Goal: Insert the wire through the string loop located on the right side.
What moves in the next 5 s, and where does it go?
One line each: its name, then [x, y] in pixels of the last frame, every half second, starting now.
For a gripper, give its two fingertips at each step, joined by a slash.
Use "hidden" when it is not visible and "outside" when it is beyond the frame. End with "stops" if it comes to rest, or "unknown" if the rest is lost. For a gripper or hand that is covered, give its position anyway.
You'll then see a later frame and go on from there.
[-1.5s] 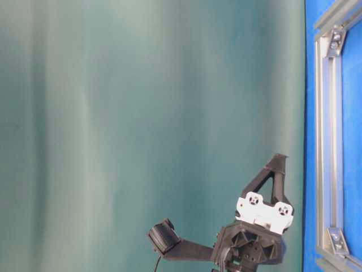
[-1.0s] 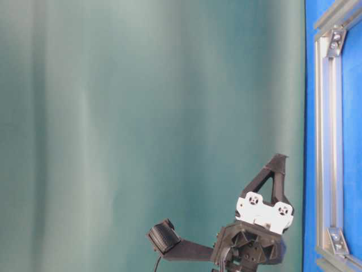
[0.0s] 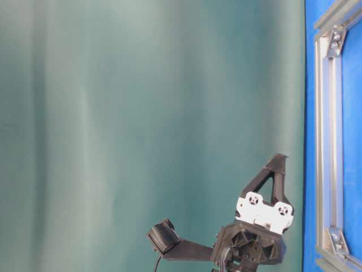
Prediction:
left gripper: [282, 155]/[281, 155] [283, 154]/[281, 154] [283, 154]/[281, 154] [283, 154]/[281, 154] [283, 154]/[281, 154] [283, 154]/[281, 154] [284, 154]/[282, 154] [284, 153]/[283, 153] outside outside [360, 103]/[355, 105]

